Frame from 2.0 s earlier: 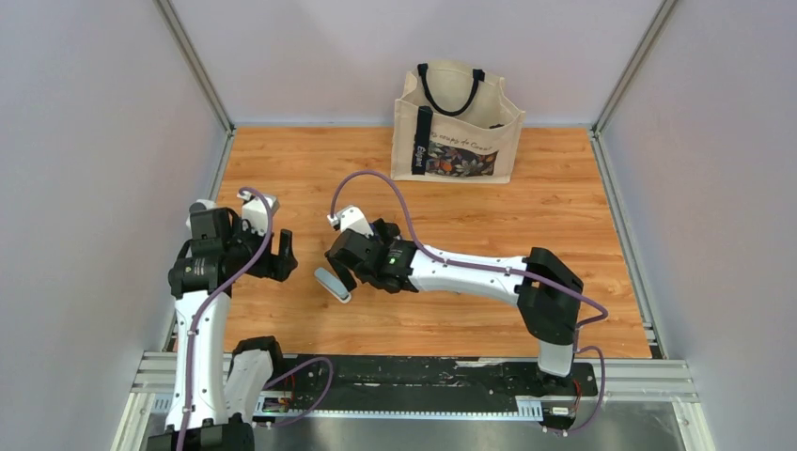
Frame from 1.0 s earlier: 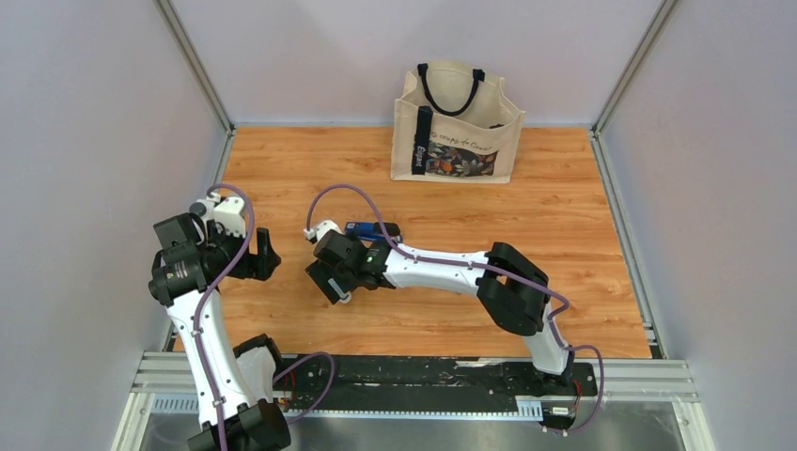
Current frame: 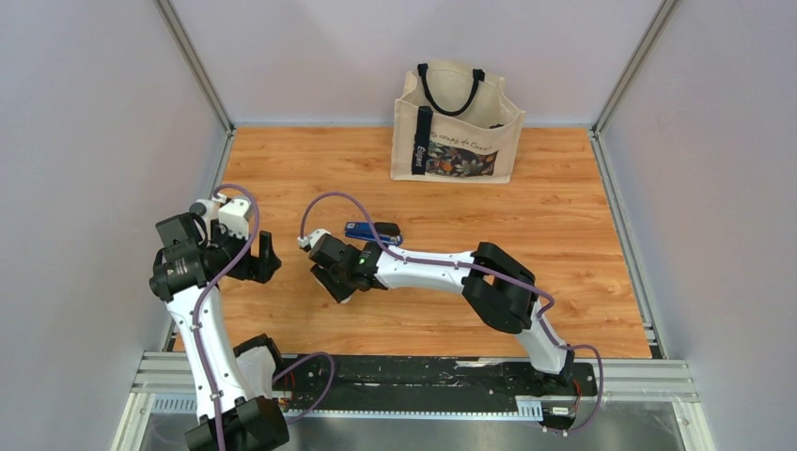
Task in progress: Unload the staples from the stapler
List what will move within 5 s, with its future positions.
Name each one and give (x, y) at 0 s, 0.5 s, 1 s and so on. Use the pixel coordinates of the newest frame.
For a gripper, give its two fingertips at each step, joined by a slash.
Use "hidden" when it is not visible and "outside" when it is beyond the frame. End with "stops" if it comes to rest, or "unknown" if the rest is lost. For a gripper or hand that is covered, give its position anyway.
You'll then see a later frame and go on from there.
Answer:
light blue stapler: (333, 285) (331, 266) (341, 242) (333, 243) (328, 242) (329, 245) (352, 267) (355, 274) (354, 273) (350, 259) (329, 266)
robot's left gripper: (250, 254)/(280, 262) (278, 251)/(302, 267) (311, 263)/(326, 284) (323, 260)/(336, 283) (327, 259)/(334, 270) (325, 265)/(329, 272) (325, 276)/(327, 280) (321, 273)/(322, 275) (320, 272)/(321, 274) (326, 261)/(335, 279) (289, 226)/(314, 241)
robot's right gripper: (336, 292)/(343, 285) (339, 276)/(347, 271) (344, 251)/(352, 249) (336, 254)/(344, 252) (329, 257)/(337, 255) (333, 260)/(340, 259) (354, 287)/(360, 285) (357, 298)/(363, 295) (357, 297)/(363, 293) (352, 273)/(360, 269) (339, 283)/(347, 278)

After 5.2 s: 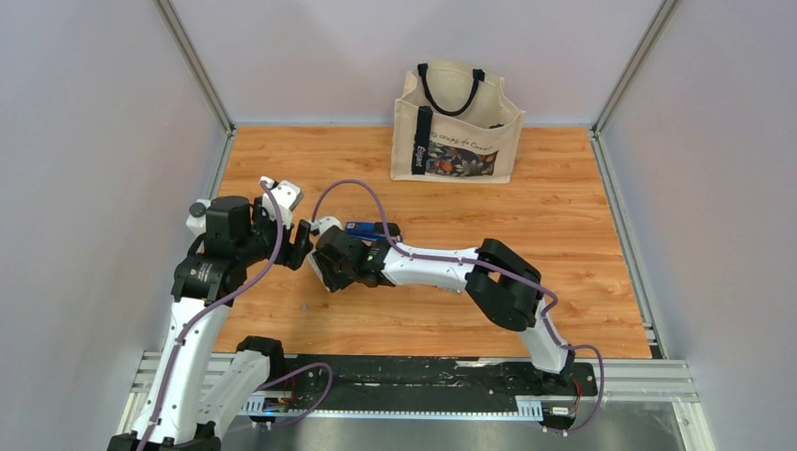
dark blue and black stapler: (374, 233) (374, 233) (374, 233) (374, 233) (374, 233) (374, 232) (377, 232) (384, 228) (381, 222) stops
robot's left gripper: (286, 229)/(312, 244) (274, 223)/(303, 236) (265, 223)/(295, 231) (271, 231)/(301, 238) (279, 236)/(307, 248) (283, 239)/(311, 252) (303, 248)/(327, 265) (336, 243)/(356, 261) (362, 243)/(378, 259) (371, 242)/(386, 257) (373, 246)/(379, 253)
robot's right gripper: (328, 281)/(336, 276) (322, 282)/(330, 277) (330, 289)/(351, 273) (365, 234)/(389, 219) (371, 238)/(392, 220) (379, 237)/(391, 226) (382, 237)/(389, 232) stops

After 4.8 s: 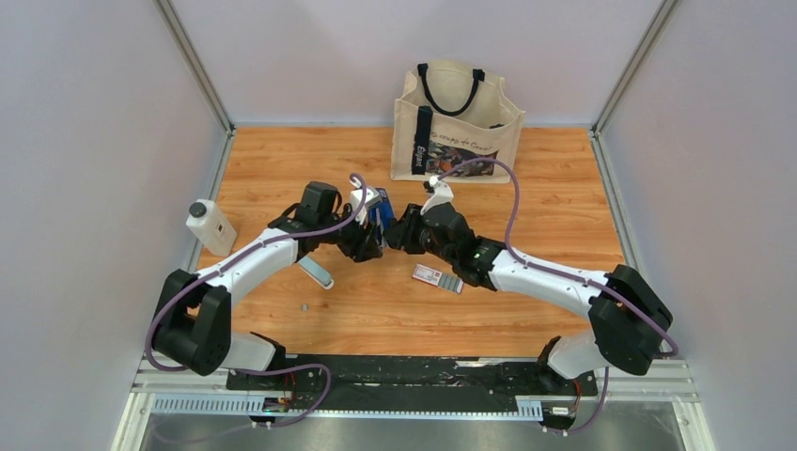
dark blue and black stapler: (382, 219) (389, 222) (398, 233) (412, 254) (413, 249) (401, 221) (390, 206) (387, 219) (381, 225) (370, 233) (373, 227)
grey staple strip: hidden hidden hidden (376, 282) (355, 299) stops
robot's left gripper: (373, 244)/(383, 254) (366, 245)/(370, 251) (358, 244)/(360, 248) (357, 241)/(359, 244) (361, 232)/(365, 240) (365, 218)/(372, 229) (346, 238)/(355, 258) (344, 250)/(350, 273) stops
robot's right gripper: (385, 233)/(393, 233) (393, 240)/(401, 240) (406, 266)/(413, 265) (416, 284)/(422, 282) (419, 279)/(426, 278) (411, 223)/(419, 221) (399, 221)/(406, 218) (392, 225)/(399, 221) (383, 235)/(389, 231) (377, 240)/(383, 235) (378, 233)/(389, 224)

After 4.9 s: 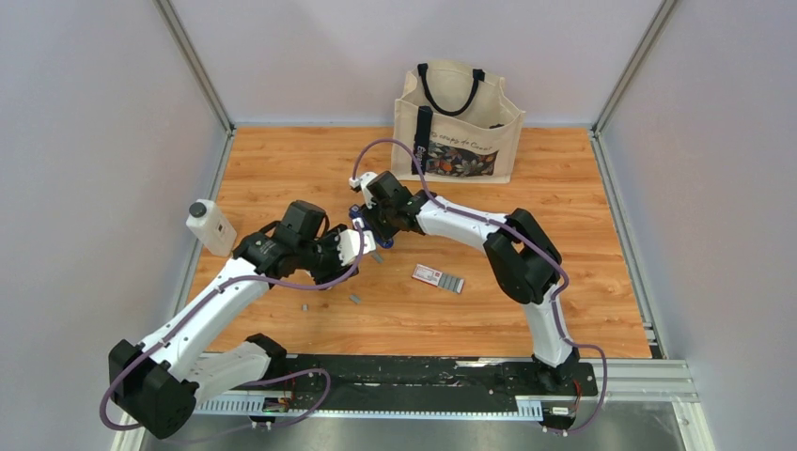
robot's left gripper: (341, 256)/(347, 278) (348, 252)/(352, 276) (372, 246)/(368, 271) (386, 244)/(372, 266) (382, 255)/(368, 271) (384, 256)/(370, 270) (381, 258)/(377, 263) (379, 263)/(379, 264) (382, 261)/(381, 262) (391, 281)/(390, 282) (417, 240)/(417, 241)
robot's right gripper: (380, 232)/(386, 227) (381, 247)/(406, 230) (425, 226)/(453, 221) (436, 242)/(463, 240) (437, 239)/(463, 238) (437, 238)/(460, 236) (439, 239)/(460, 238) (438, 252)/(457, 253) (425, 269)/(444, 268) (422, 277)/(441, 275) (425, 256)/(440, 246)

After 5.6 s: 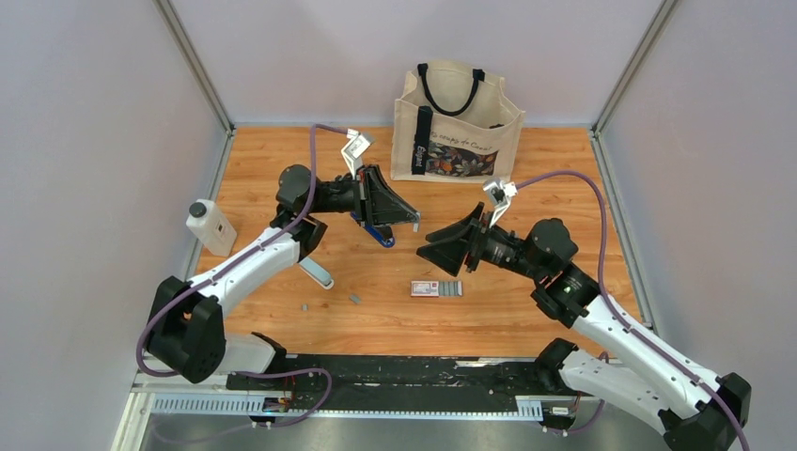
grey staple strip: (416, 224) (415, 227) (415, 227) (416, 228) (437, 258) hidden hidden hidden hidden hidden hidden
robot's left gripper: (419, 215)/(419, 215) (418, 218)/(418, 219) (416, 218)/(416, 219) (418, 221)/(414, 231) (400, 208)/(409, 224) (366, 239)/(379, 263) (360, 246)/(372, 271) stops
robot's right gripper: (417, 249)/(426, 237) (411, 240)/(416, 231) (410, 233)/(412, 230) (412, 234)/(413, 232) (436, 268)/(438, 267) (450, 295)/(453, 295) (443, 292)/(446, 292) stops

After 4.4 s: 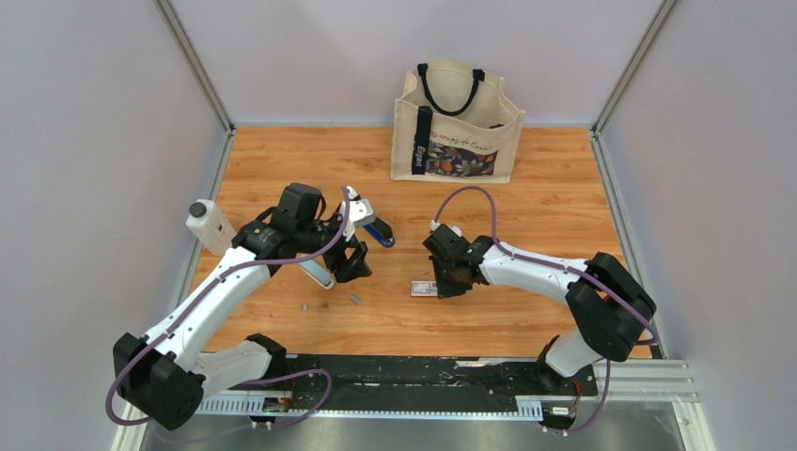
robot's right gripper: (441, 296)/(444, 295) (441, 295)/(446, 294) (445, 284)/(450, 283) (440, 288)/(446, 287) (439, 292)/(444, 291) (442, 289)/(443, 289) (450, 275)/(452, 275) (463, 257)/(464, 256) (455, 260)/(463, 255) (452, 254)/(462, 251) (452, 254)/(464, 251)

